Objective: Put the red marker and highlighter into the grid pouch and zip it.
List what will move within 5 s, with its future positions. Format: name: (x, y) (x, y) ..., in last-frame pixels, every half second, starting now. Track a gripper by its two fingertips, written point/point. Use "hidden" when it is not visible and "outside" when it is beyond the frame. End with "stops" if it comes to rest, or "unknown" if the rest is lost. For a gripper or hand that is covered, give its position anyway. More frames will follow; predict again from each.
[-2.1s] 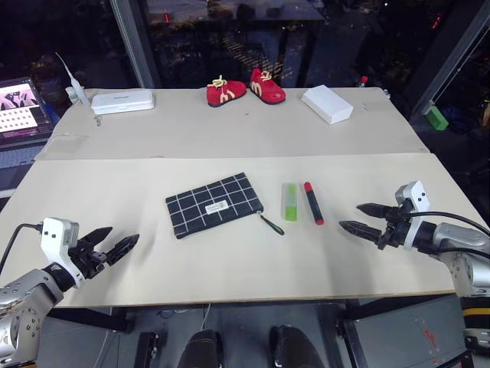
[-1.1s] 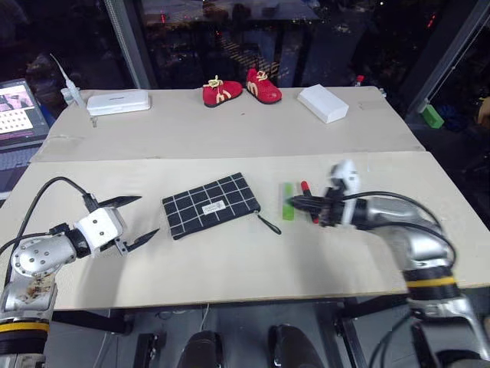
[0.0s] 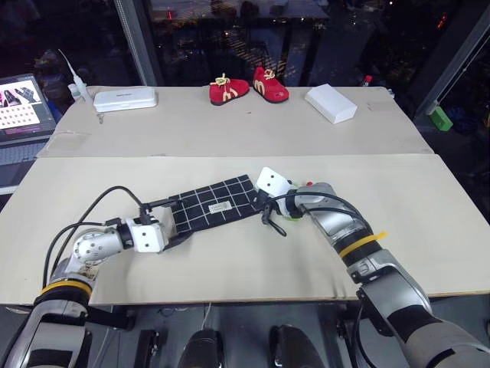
black grid pouch: (214, 205) (219, 205) (222, 199) (221, 186) (222, 174) (223, 173) (223, 176) (223, 179) (224, 180) (227, 179) (228, 178)
left gripper: (184, 200)/(194, 231) (196, 211)/(204, 228) (202, 209)/(203, 212) (200, 197)/(201, 200) (199, 184)/(201, 188) (201, 183)/(203, 187) (203, 185)/(205, 189) (205, 185)/(207, 189) stops
right gripper: (253, 199)/(251, 205) (256, 202)/(255, 207) (258, 202)/(256, 206) (265, 187)/(256, 196) (273, 172)/(258, 184) (267, 173)/(255, 183) (257, 178)/(252, 184) (238, 190)/(235, 193) (220, 194)/(217, 198) (235, 203)/(232, 215) (265, 206)/(260, 222)

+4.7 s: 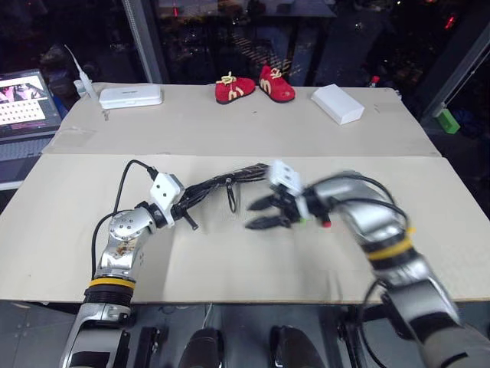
red and black marker: (320, 205) (319, 204) (319, 203) (318, 200) (309, 187) (296, 175) hidden hidden hidden hidden hidden
left gripper: (209, 186)/(211, 189) (207, 185)/(209, 189) (206, 185)/(207, 189) (204, 184)/(206, 188) (204, 185)/(205, 188) (207, 187)/(208, 191) (210, 190)/(211, 194) (213, 193)/(214, 197) stops
right gripper: (247, 209)/(244, 226) (277, 204)/(271, 220) (307, 200)/(298, 213) (319, 197)/(312, 206) (314, 186)/(311, 192) (300, 173)/(297, 180) (277, 178)/(274, 185) (253, 183)/(251, 190) (236, 187)/(235, 195) (256, 174)/(252, 194) (282, 185)/(273, 199)

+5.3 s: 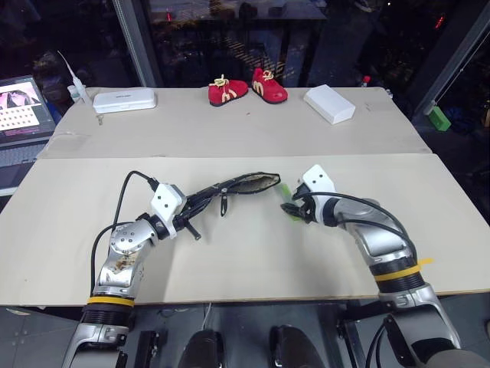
black grid pouch: (234, 186) (234, 187) (232, 186) (233, 186) (231, 184) (228, 180) (230, 181) (232, 184) (235, 190) (241, 184) (244, 192)
green highlighter: (291, 202) (284, 201) (295, 181) (289, 158) (272, 185) (266, 182) (266, 177) (264, 182) (246, 195) (245, 186) (244, 192)
left gripper: (211, 195)/(213, 199) (211, 195)/(213, 199) (211, 194)/(212, 198) (211, 194)/(212, 198) (211, 195)/(212, 199) (211, 195)/(212, 199) (211, 195)/(213, 199) (213, 197)/(215, 201) (218, 201)/(219, 205) (220, 198)/(221, 202) (221, 198)/(223, 202)
right gripper: (292, 198)/(280, 205) (288, 198)/(280, 207) (299, 182)/(294, 189) (297, 156)/(289, 168) (278, 178)/(275, 193) (272, 175)/(269, 189) (272, 170)/(269, 184) (266, 175)/(263, 189) (238, 186)/(235, 202) (255, 163)/(250, 195) (296, 192)/(286, 216)

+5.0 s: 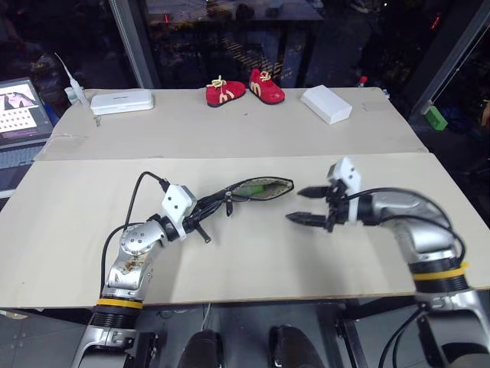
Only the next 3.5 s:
black grid pouch: (244, 192) (244, 191) (244, 190) (245, 190) (248, 190) (254, 193) (269, 206) (281, 220)
left gripper: (221, 198)/(223, 202) (223, 199)/(224, 202) (223, 198)/(224, 202) (223, 198)/(225, 202) (225, 199)/(227, 203) (230, 201)/(232, 205) (244, 213)/(245, 217) (256, 225)/(256, 230)
right gripper: (296, 192)/(286, 216) (249, 213)/(236, 229) (228, 200)/(218, 212) (241, 196)/(238, 201) (295, 192)/(292, 195) (318, 190)/(310, 198) (343, 202)/(329, 218) (349, 214)/(335, 232)

